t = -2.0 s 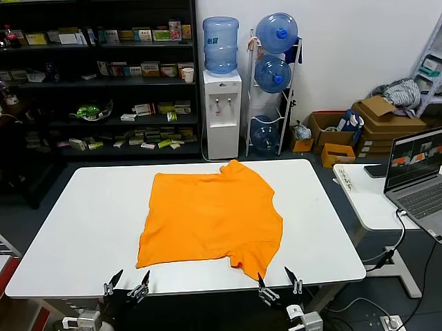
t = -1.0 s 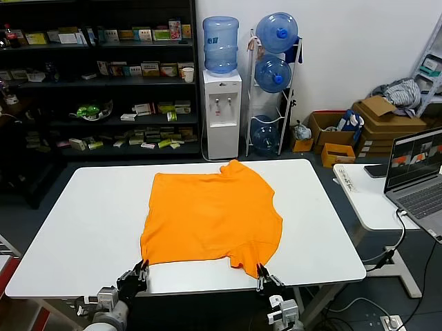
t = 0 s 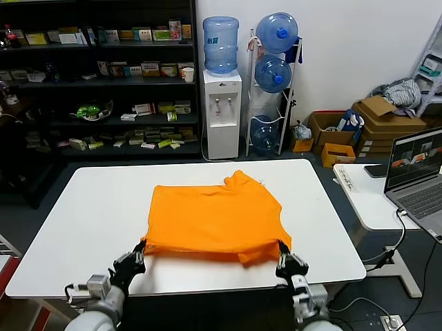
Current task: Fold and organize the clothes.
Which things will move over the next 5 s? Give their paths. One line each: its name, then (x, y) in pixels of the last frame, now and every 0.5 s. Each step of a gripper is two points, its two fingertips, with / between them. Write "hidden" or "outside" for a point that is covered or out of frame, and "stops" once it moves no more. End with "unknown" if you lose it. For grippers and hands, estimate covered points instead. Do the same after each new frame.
orange T-shirt: (218, 219) (215, 214) (215, 213) (215, 213) (215, 213) (216, 221) (219, 237) (221, 246) stops
robot's left gripper: (144, 238)/(146, 238) (147, 209)/(151, 210) (134, 228)/(153, 228) (134, 236)/(158, 235) (140, 235)/(152, 234) (144, 235)/(146, 235) (140, 260)/(142, 260) (132, 245)/(147, 245) (136, 205)/(159, 204) (141, 207)/(161, 206) (153, 208)/(161, 208)
robot's right gripper: (280, 231)/(278, 232) (267, 208)/(260, 209) (294, 223)/(273, 226) (293, 235)/(273, 238) (283, 239)/(276, 240) (285, 239)/(283, 239) (301, 273)/(298, 273) (311, 228)/(293, 230) (277, 193)/(255, 193) (260, 197)/(244, 198) (248, 197)/(242, 197)

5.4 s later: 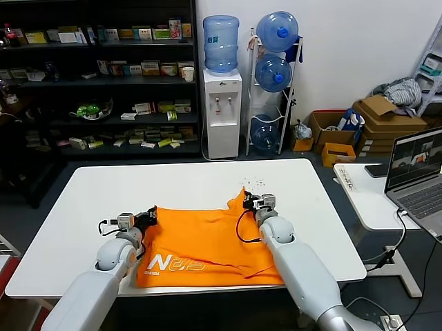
orange T-shirt: (221, 246) (221, 251) (222, 257) (222, 260) (221, 260) (220, 260) (183, 256) (139, 251) (148, 249) (154, 249) (155, 249)
robot's left gripper: (155, 205)/(157, 205) (151, 206)/(152, 206) (148, 228)/(150, 228) (141, 246)/(156, 247) (137, 249)/(160, 249) (144, 252)/(153, 251) (127, 244)/(129, 243) (55, 228)/(57, 228) (139, 228)/(141, 228) (170, 225)/(175, 224) (111, 230)/(130, 227)
robot's right gripper: (248, 191)/(246, 191) (261, 199)/(259, 199) (284, 232)/(281, 233) (311, 248)/(292, 250) (322, 248)/(294, 250) (324, 246)/(296, 247) (325, 241)/(296, 241) (319, 239)/(291, 238) (321, 242)/(294, 240) (320, 241)/(293, 238) (315, 241)/(288, 239)

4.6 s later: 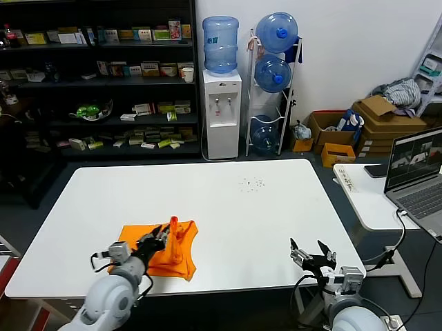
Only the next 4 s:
orange T-shirt: (155, 249) (155, 249) (155, 249) (155, 249) (149, 248) (109, 244) (113, 239) (185, 239) (200, 243)
robot's left gripper: (166, 224)/(174, 223) (104, 234)/(126, 231) (107, 241)/(130, 239) (118, 243)/(129, 242) (124, 232)/(126, 232) (64, 215)/(66, 215) (105, 212)/(107, 212) (202, 213)/(210, 214) (176, 220)/(198, 222)
robot's right gripper: (321, 241)/(293, 239) (314, 241)/(287, 239) (314, 243)/(287, 240) (313, 243)/(286, 240) (313, 243)/(286, 240) (310, 240)/(283, 237) (314, 236)/(287, 234) (326, 227)/(298, 226) (327, 223)/(300, 223)

